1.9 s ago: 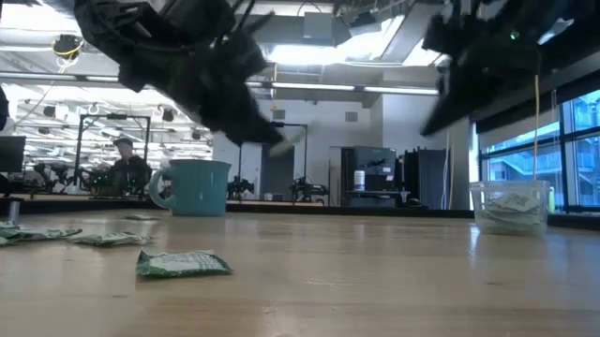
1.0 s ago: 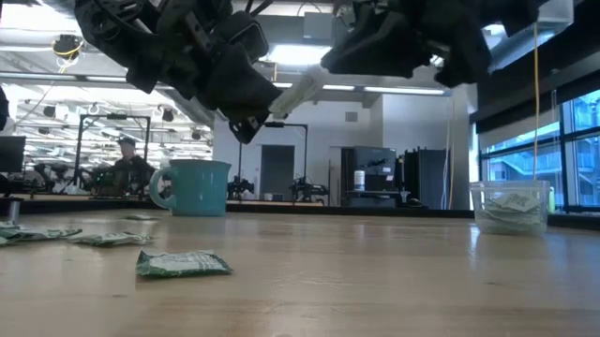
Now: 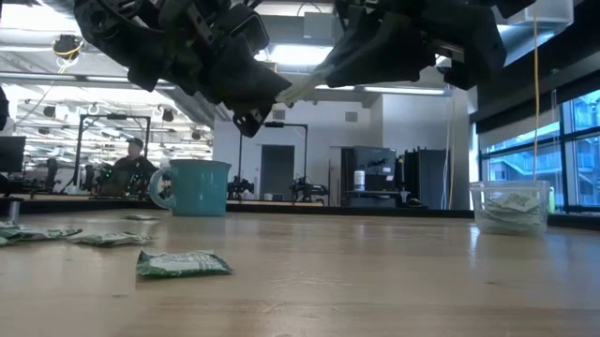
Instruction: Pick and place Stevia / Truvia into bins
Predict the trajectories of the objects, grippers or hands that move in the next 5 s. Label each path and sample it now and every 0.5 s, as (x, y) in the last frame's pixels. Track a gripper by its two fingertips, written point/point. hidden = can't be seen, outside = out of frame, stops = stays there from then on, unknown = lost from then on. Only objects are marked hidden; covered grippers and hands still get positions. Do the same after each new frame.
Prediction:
green and white sweetener packet: (304, 87) (302, 88) (333, 110) (434, 133) (469, 149) (488, 164) (506, 179) (511, 190) (511, 200) (512, 206) (512, 206)
robot's left gripper: (294, 93)/(293, 93) (293, 93)/(293, 93) (296, 110)/(293, 104) (268, 173)/(266, 172) (262, 180)/(261, 179) (262, 180)/(261, 179) (262, 180)/(261, 179) (261, 181)/(260, 181) (180, 196)/(179, 197) (145, 194)/(146, 196) (143, 213)/(145, 216)
robot's right gripper: (331, 81)/(321, 74) (325, 75)/(322, 73) (335, 90)/(335, 90) (433, 113)/(433, 113) (502, 128)/(502, 128) (512, 169)/(512, 169) (504, 168)/(501, 166) (484, 159)/(482, 156) stops

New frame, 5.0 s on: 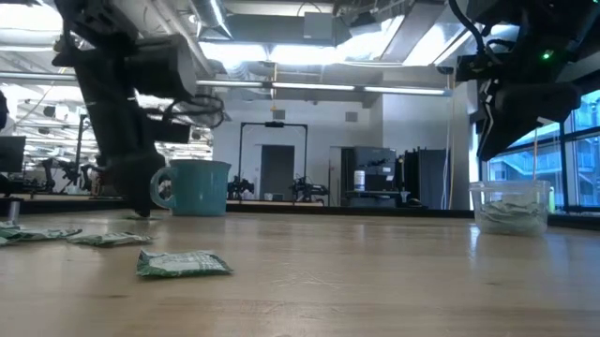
green and white sweetener packet: (141, 217) (184, 168) (227, 119) (270, 69) (299, 43) (291, 27) (283, 20) (281, 15) (285, 12) (289, 9) (295, 13)
robot's left gripper: (143, 213)/(145, 216) (140, 224)/(142, 226) (161, 206)/(161, 206) (265, 56)/(265, 55) (299, 45)/(299, 44) (276, 17)/(276, 17) (279, 5)/(278, 5) outside outside outside outside
robot's right gripper: (483, 159)/(481, 155) (483, 159)/(481, 156) (480, 159)/(479, 156) (411, 112)/(408, 112) (377, 9)/(367, 12) (354, 10)/(342, 14) (318, 13)/(307, 15) (316, 8)/(306, 11) (316, 7)/(305, 11) (316, 8)/(306, 14) (316, 11)/(308, 16)

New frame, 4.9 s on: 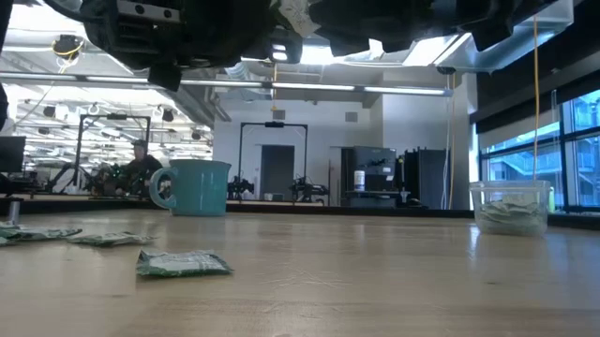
green and white sweetener packet: (294, 12) (299, 15) (330, 18) (434, 110) (485, 166) (504, 186) (508, 192) (510, 199) stops
robot's left gripper: outside (286, 4)/(285, 3) (306, 49)/(290, 42) (286, 115)/(272, 107) (292, 142)/(283, 137) (283, 153)/(273, 148) (283, 153)/(274, 148) (280, 157)/(271, 151) (179, 155)/(170, 152) (24, 188)/(16, 186) outside
robot's right gripper: (317, 11)/(307, 16) (313, 15)/(312, 16) (340, 13)/(339, 13) (442, 117)/(441, 118) (499, 157)/(499, 157) (512, 177)/(512, 177) (511, 178)/(509, 179) (509, 179)/(507, 179) (492, 157)/(489, 158) (477, 148)/(475, 150) (474, 146)/(472, 149)

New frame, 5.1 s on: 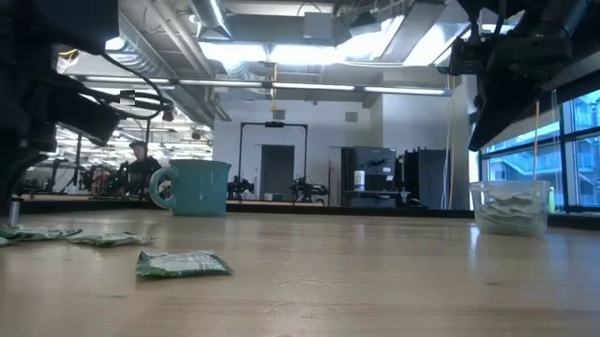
green and white sweetener packet: hidden hidden (182, 140) (323, 22) (356, 13) (352, 29) (347, 45) (346, 42) stops
robot's left gripper: outside outside (188, 136)/(188, 136) (316, 20)/(316, 20) (350, 2)/(350, 1) (347, 23)/(347, 23) (340, 41)/(340, 40) (342, 33)/(342, 33) (343, 31)/(343, 30) (343, 33)/(344, 33) (338, 43)/(342, 40)
robot's right gripper: (474, 146)/(472, 149) (474, 146)/(472, 149) (436, 117)/(432, 120) (392, 41)/(382, 45) (376, 56)/(369, 55) (366, 42)/(365, 43) (366, 41)/(365, 43) (360, 46)/(360, 49) (354, 48)/(357, 51) stops

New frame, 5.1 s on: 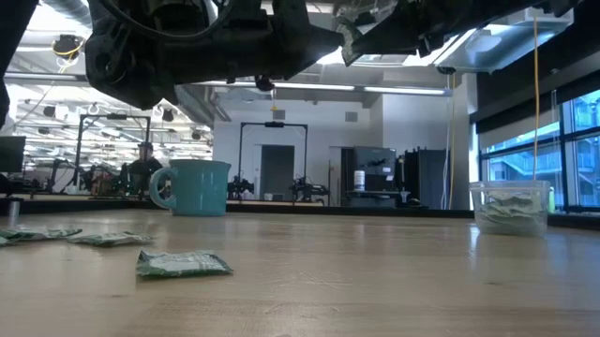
green and white sweetener packet: (350, 41) (364, 37) (448, 55) (493, 111) (505, 150) (516, 183) (517, 193) stops
robot's left gripper: (337, 44)/(342, 40) (334, 48)/(343, 40) (335, 56)/(344, 48) (353, 59)/(356, 48) (354, 56)/(356, 45) (354, 56)/(356, 45) (355, 54)/(357, 43) (357, 85)/(351, 74) (234, 124)/(215, 114) (206, 208)/(181, 206) (204, 227)/(188, 228)
robot's right gripper: (355, 47)/(356, 47) (371, 43)/(372, 43) (460, 22)/(460, 24) (507, 111)/(507, 112) (528, 166)/(528, 167) (527, 180)/(527, 181) (521, 182)/(520, 185) (485, 145)/(486, 148) (483, 140)/(483, 143) stops

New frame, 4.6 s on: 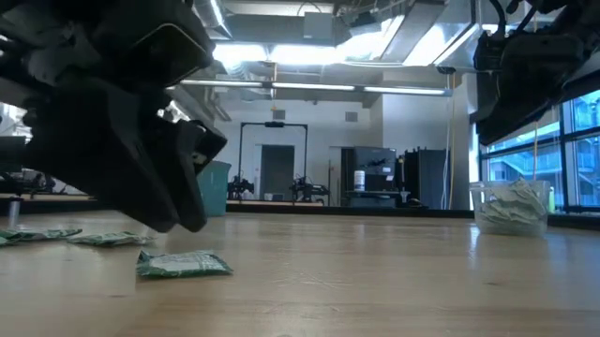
green and white sweetener packet: (183, 264) (187, 263) (190, 262) (257, 196) (352, 105) (359, 96) (357, 100) (357, 100) (356, 94) (362, 95) (371, 99)
robot's left gripper: (200, 224)/(175, 224) (199, 242)/(182, 244) (184, 276)/(175, 278) (271, 167)/(270, 167) (347, 87)/(347, 88) (353, 89)/(353, 90) (351, 95)/(351, 95) (348, 97)/(348, 97) (347, 90)/(347, 90) (348, 85)/(348, 85) (348, 85)/(349, 85)
robot's right gripper: (482, 139)/(482, 142) (482, 139)/(483, 143) (482, 140)/(483, 143) (468, 126)/(467, 130) (420, 70)/(420, 81) (392, 92)/(393, 104) (380, 83)/(381, 96) (375, 80)/(376, 93) (374, 79)/(375, 91) (374, 77)/(375, 89) (374, 84)/(374, 84)

